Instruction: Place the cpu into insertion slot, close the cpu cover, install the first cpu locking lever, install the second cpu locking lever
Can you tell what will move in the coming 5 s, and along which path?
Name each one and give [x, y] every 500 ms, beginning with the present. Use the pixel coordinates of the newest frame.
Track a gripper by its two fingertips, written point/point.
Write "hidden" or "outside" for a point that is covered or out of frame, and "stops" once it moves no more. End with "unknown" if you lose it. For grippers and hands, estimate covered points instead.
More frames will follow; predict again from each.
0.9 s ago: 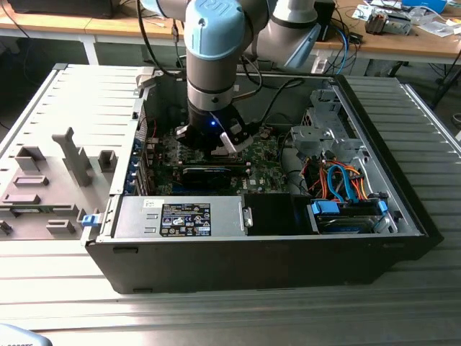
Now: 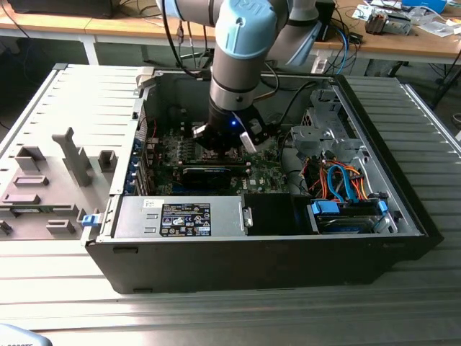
metal cpu locking lever: [235, 155] [235, 154] [235, 154] [235, 153] [234, 150] [234, 148] stops
gripper: [221, 159]/[221, 159] [227, 161]/[227, 161] [228, 160]/[228, 160] [228, 154]/[227, 154] [228, 148]/[228, 148] [228, 145]/[228, 145] [228, 144]/[228, 144] [228, 141]/[228, 141] [228, 138]/[227, 138] [227, 134]/[227, 134] [228, 133]/[227, 133]

